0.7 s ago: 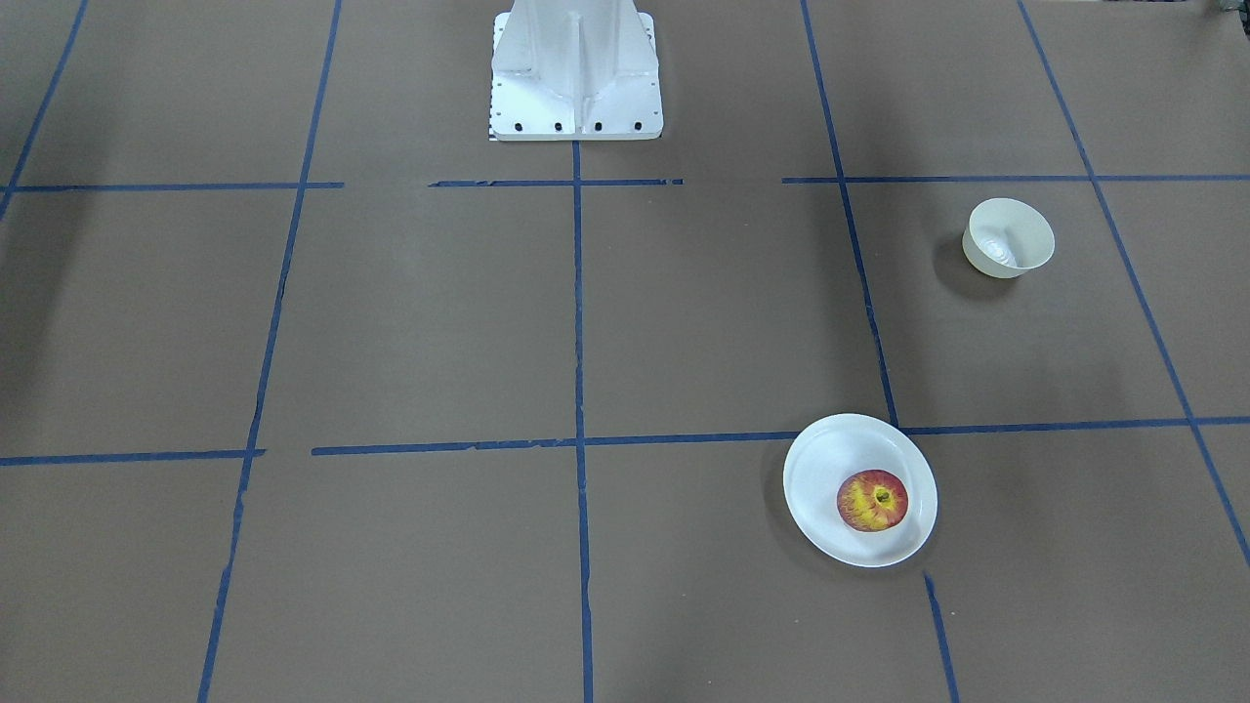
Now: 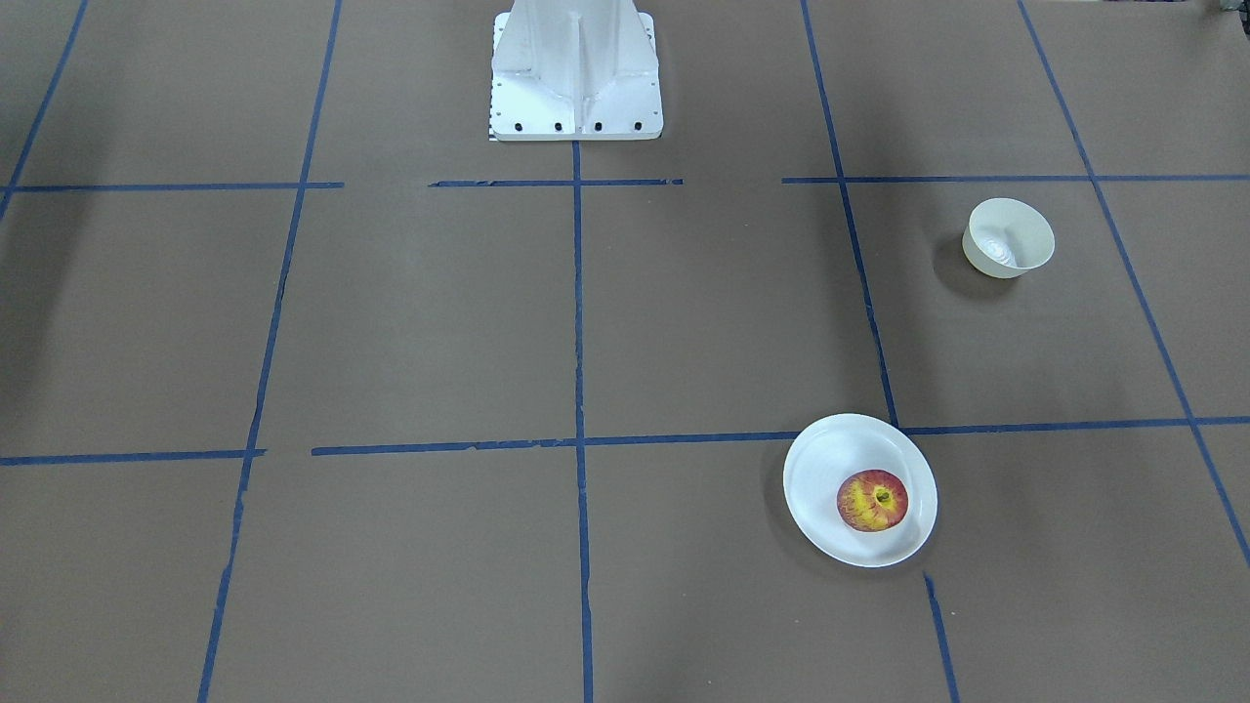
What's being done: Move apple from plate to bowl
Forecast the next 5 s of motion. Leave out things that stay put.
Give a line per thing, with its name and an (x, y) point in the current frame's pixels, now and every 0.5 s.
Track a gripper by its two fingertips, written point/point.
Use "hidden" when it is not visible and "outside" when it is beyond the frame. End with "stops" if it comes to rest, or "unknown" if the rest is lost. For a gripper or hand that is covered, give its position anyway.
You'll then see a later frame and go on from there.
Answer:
red-yellow apple: (873, 500) (873, 500) (873, 500) (873, 500) (873, 500) (873, 500) (873, 500) (887, 488) (923, 457) (997, 376) (1118, 236)
robot's left gripper: outside outside (1225, 370)/(1136, 361) (1010, 433)/(930, 432) (945, 480)/(871, 488) (920, 500)/(848, 510) (901, 496)/(832, 504) (898, 502)/(840, 509) (917, 498)/(862, 505) (1006, 367)/(944, 366) (1145, 230)/(1082, 229)

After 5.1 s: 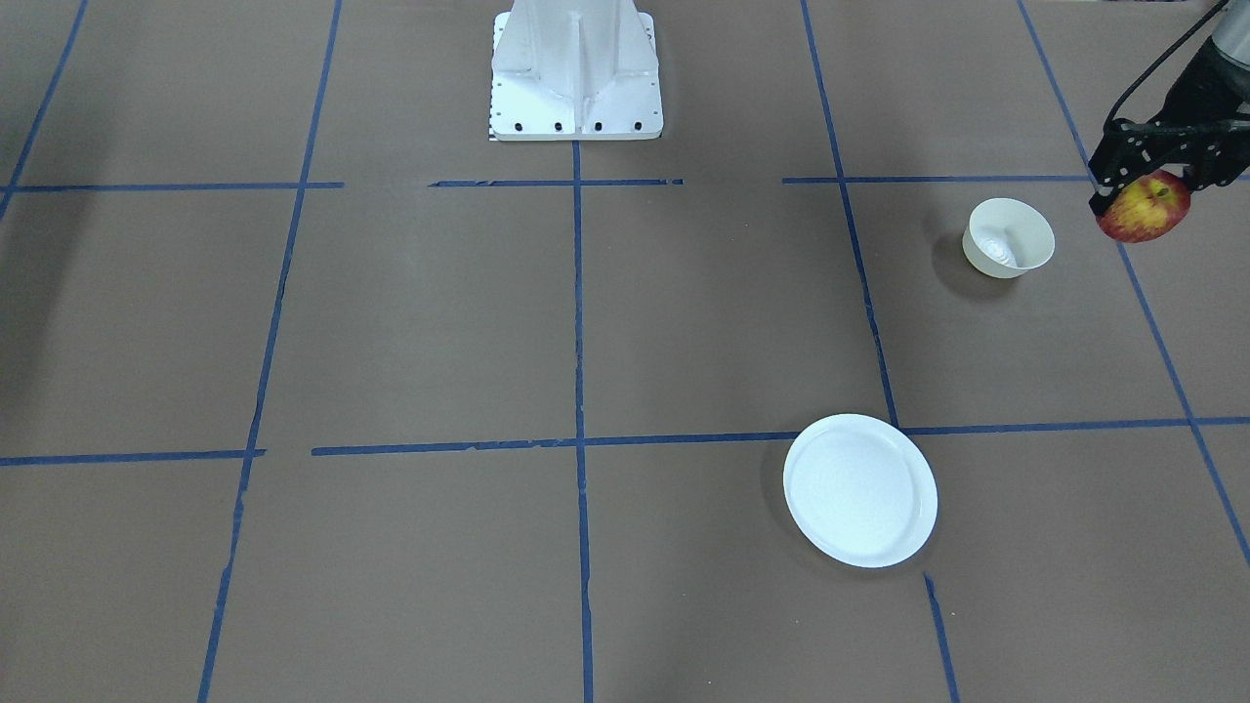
red-yellow apple: (1143, 207) (1106, 213) (1069, 220) (1046, 223) (1037, 223) (1021, 224) (999, 226) stops
robot's left gripper: (1160, 215)/(1098, 214) (1147, 219)/(1094, 219) (1076, 231)/(1030, 230) (1054, 229)/(1010, 228) (1046, 229)/(1003, 228) (1042, 231)/(997, 229) (1044, 230)/(993, 228) (1051, 222)/(994, 218) (1103, 213)/(1043, 203) outside/(1209, 190) outside

